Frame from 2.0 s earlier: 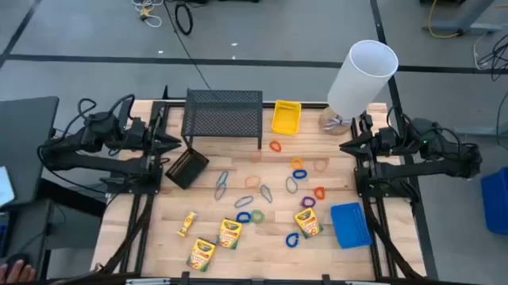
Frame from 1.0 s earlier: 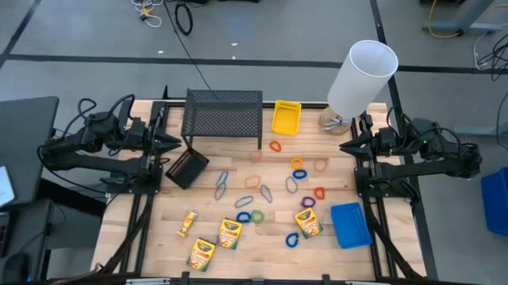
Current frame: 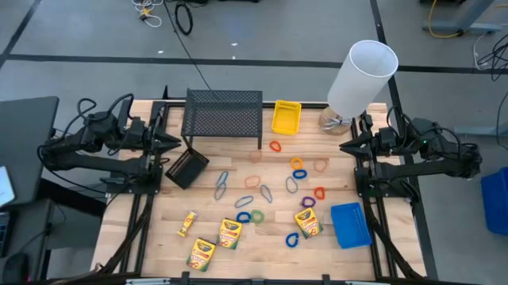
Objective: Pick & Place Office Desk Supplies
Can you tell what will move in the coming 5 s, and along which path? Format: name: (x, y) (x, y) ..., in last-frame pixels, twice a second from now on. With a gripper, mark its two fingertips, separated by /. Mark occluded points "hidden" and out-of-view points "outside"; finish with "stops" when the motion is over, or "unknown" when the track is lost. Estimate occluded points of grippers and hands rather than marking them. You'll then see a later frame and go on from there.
robot's left gripper: (183, 140)/(182, 143) (185, 146)/(184, 150) (194, 141)/(193, 144) (215, 152)/(215, 155) (226, 166)/(226, 169) (228, 166)/(228, 176) stops
robot's right gripper: (338, 149)/(337, 146) (338, 149)/(337, 146) (341, 145)/(340, 142) (317, 147)/(317, 144) (299, 157)/(299, 154) (300, 163)/(303, 153) (299, 165)/(302, 153) (300, 163)/(302, 151) (296, 166)/(299, 155) (295, 166)/(297, 158) (295, 164)/(296, 163)

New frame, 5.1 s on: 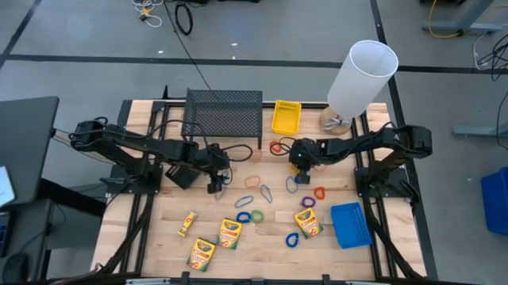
yellow hair tie: (294, 169) (280, 169) (273, 150) (282, 126) (285, 122) (284, 124) stops
robot's right gripper: (295, 164)/(295, 164) (280, 166)/(280, 165) (267, 144)/(268, 144) (284, 119)/(284, 119) (291, 118)/(291, 117) (291, 122)/(292, 120) (288, 123)/(292, 117) (277, 141)/(280, 132) (275, 149)/(276, 141) (274, 155)/(275, 147) (274, 155)/(274, 151)

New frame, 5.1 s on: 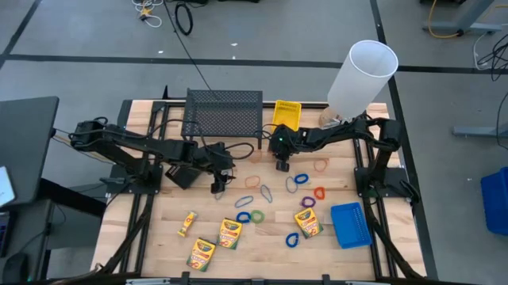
red-orange hair tie: (274, 148) (272, 150) (265, 160) (254, 171) (248, 158) (256, 149) (264, 139) (273, 127) (282, 116) stops
robot's left gripper: (235, 167)/(235, 178) (235, 167)/(235, 178) (235, 167)/(235, 178) (237, 166)/(237, 177) (246, 167)/(245, 179) (245, 172)/(242, 182) (239, 152)/(237, 163) (208, 131)/(210, 141) (204, 135)/(206, 144) stops
robot's right gripper: (274, 155)/(274, 153) (273, 157)/(273, 156) (271, 166)/(271, 166) (254, 177)/(254, 177) (249, 162)/(249, 162) (252, 152)/(252, 152) (264, 143)/(264, 143) (273, 140)/(273, 140) (279, 119)/(279, 119) (285, 114)/(285, 114) (287, 118)/(287, 118)

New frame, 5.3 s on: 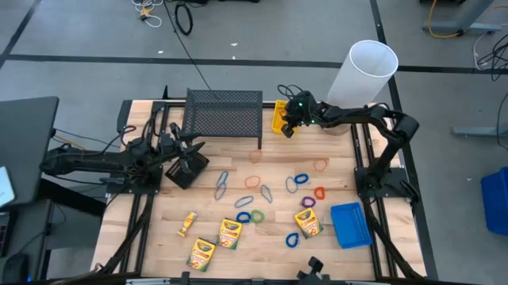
blue hair tie: (301, 179) (301, 179) (301, 179) (301, 179) (301, 179) (301, 179) (301, 179) (300, 179) (294, 178) (279, 174) (264, 167)
robot's right gripper: (283, 118)/(283, 118) (281, 122)/(284, 118) (280, 127)/(283, 121) (286, 156)/(287, 150) (301, 172)/(301, 165) (299, 176)/(299, 166) (303, 178)/(303, 168) (303, 178)/(303, 173) (301, 176)/(301, 176) (283, 173)/(283, 173) (258, 171)/(258, 171)

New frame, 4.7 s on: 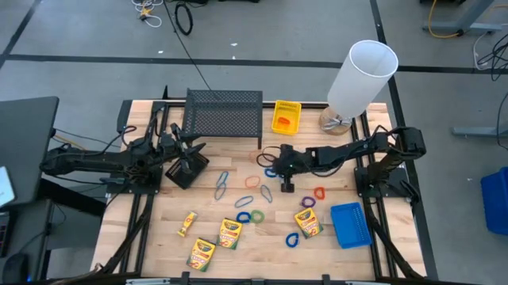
blue hair tie: (271, 173) (259, 163) (261, 139) (272, 105) (279, 109) (285, 113) (283, 117) stops
robot's right gripper: (272, 171)/(272, 171) (254, 172)/(254, 171) (255, 134)/(255, 134) (275, 105)/(275, 105) (285, 105)/(285, 105) (286, 117)/(286, 116) (285, 118)/(287, 116) (282, 117)/(287, 112) (283, 123)/(287, 117) (295, 158)/(297, 151) (305, 188)/(305, 180)

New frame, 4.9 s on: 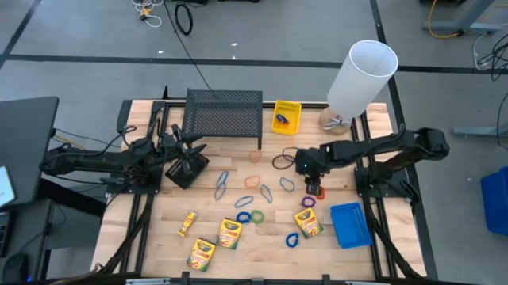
purple hair tie: (308, 202) (308, 202) (308, 202) (307, 200) (297, 199) (287, 198) (273, 183) (258, 158) (264, 120) (282, 104) (286, 112)
robot's right gripper: (305, 182)/(305, 175) (309, 198)/(308, 190) (309, 201)/(308, 193) (306, 194)/(305, 192) (303, 192)/(303, 192) (289, 196)/(289, 196) (263, 188)/(263, 188) (255, 157)/(255, 157) (264, 113)/(264, 113) (285, 101)/(285, 101) (288, 109)/(288, 109)

